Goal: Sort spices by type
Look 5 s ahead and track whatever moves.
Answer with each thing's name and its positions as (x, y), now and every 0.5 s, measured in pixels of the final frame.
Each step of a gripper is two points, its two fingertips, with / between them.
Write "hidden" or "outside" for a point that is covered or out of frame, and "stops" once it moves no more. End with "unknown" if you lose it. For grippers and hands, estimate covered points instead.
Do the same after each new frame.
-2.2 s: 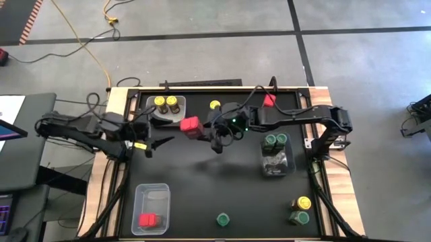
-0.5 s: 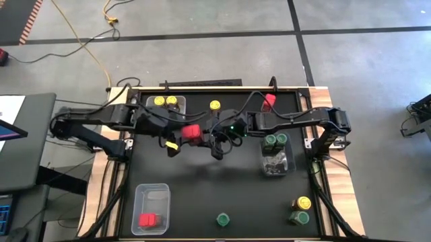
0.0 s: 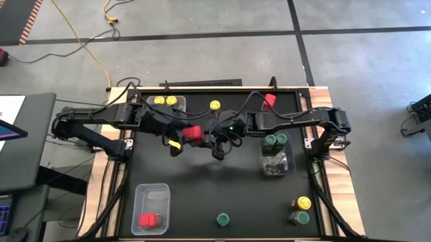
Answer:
red-capped spice jar: (194, 136) (194, 137) (192, 137) (187, 138) (171, 147) (161, 169) (154, 189) (154, 198) (154, 200) stops
robot's left gripper: (194, 126)/(196, 139) (194, 129)/(194, 140) (194, 129)/(194, 140) (187, 128)/(188, 139) (166, 137)/(168, 147) (161, 158)/(163, 170) (151, 180)/(151, 193) (154, 194)/(153, 206) stops
robot's right gripper: (199, 146)/(200, 135) (200, 147)/(201, 136) (199, 145)/(201, 133) (206, 147)/(209, 131) (218, 153)/(221, 137) (215, 159)/(219, 144) (205, 167)/(209, 152) (207, 181)/(210, 166) (208, 186)/(211, 170) stops

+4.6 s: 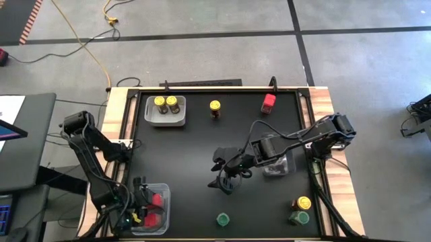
robot's left gripper: (155, 196)/(155, 208) (154, 197)/(154, 209) (153, 198)/(153, 210) (153, 198)/(152, 211) (153, 197)/(152, 211) (153, 198)/(152, 212) (151, 198)/(151, 212) (152, 195)/(147, 209) (166, 168)/(164, 182) (179, 145)/(179, 158) (184, 138)/(185, 150)
robot's right gripper: (208, 187)/(212, 171) (208, 187)/(212, 171) (208, 185)/(212, 170) (208, 185)/(212, 170) (208, 185)/(211, 170) (208, 185)/(211, 170) (208, 185)/(211, 170) (208, 186)/(211, 170) (209, 179)/(215, 165) (223, 154)/(231, 141) (232, 141)/(240, 129)

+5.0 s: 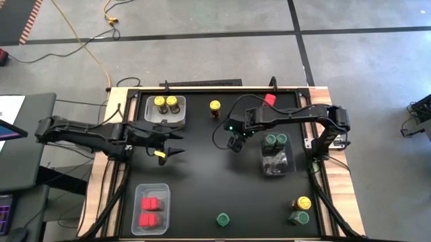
robot's left gripper: (184, 138)/(185, 150) (170, 129)/(171, 140) (165, 123)/(167, 133) (178, 118)/(182, 127) (198, 98)/(204, 106) (215, 90)/(223, 97) (216, 89)/(225, 96) (213, 94)/(224, 97) (212, 97)/(223, 100) (211, 98)/(222, 103) (213, 104)/(224, 109)
robot's right gripper: (232, 141)/(240, 129) (215, 114)/(225, 104) (210, 97)/(220, 87) (230, 104)/(239, 92) (256, 104)/(267, 95) (263, 103)/(273, 94) stops

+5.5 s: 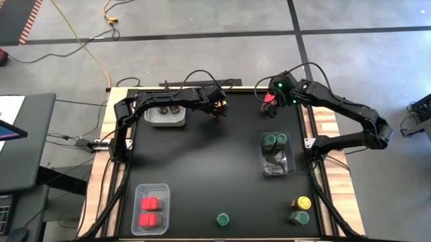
robot's left gripper: (210, 106)/(222, 109) (213, 106)/(220, 108) (215, 107)/(216, 108) (216, 107)/(216, 107) (212, 98)/(219, 102) (213, 96)/(224, 101) (219, 89)/(229, 93) (223, 98)/(232, 104) (219, 103)/(229, 109) (217, 104)/(223, 108) (222, 99)/(227, 102)

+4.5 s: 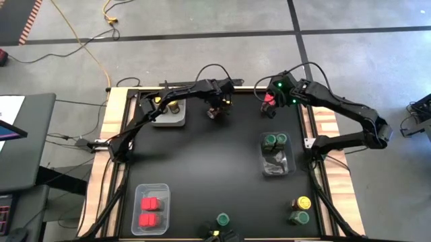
yellow-capped spice jar: (218, 109) (222, 104) (210, 80) (189, 88) (191, 90) (194, 88) (194, 87) (195, 87) (195, 87) (197, 87) (200, 88)
robot's left gripper: (217, 104)/(223, 108) (222, 99)/(227, 102) (211, 78)/(215, 82) (187, 86)/(191, 89) (191, 84)/(193, 88) (197, 83)/(198, 88) (197, 82)/(198, 88) (197, 82)/(198, 88) (197, 81)/(198, 86) (200, 83)/(201, 89) (202, 83)/(204, 89)
robot's right gripper: (262, 106)/(271, 96) (262, 106)/(272, 96) (259, 106)/(270, 97) (235, 112)/(242, 104) (218, 105)/(223, 94) (203, 97)/(206, 85) (195, 100)/(196, 88) (196, 99)/(197, 87) (195, 99)/(196, 87) stops

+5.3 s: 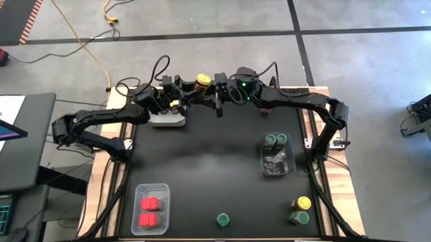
yellow-capped spice jar: (200, 88) (201, 90) (211, 89) (213, 107) (211, 114) (211, 113) stops
robot's left gripper: (203, 83)/(204, 89) (204, 84)/(206, 92) (200, 86)/(202, 95) (187, 86)/(191, 95) (188, 78)/(193, 86) (183, 82)/(192, 94) (197, 97)/(202, 114) (207, 97)/(210, 115) (216, 102)/(219, 119) (214, 104)/(216, 121) (214, 106)/(216, 118)
robot's right gripper: (195, 99)/(195, 92) (195, 100)/(196, 93) (206, 101)/(207, 93) (213, 117)/(213, 109) (210, 123)/(211, 115) (211, 122)/(211, 114) (215, 121)/(215, 112) (218, 121)/(218, 112) stops

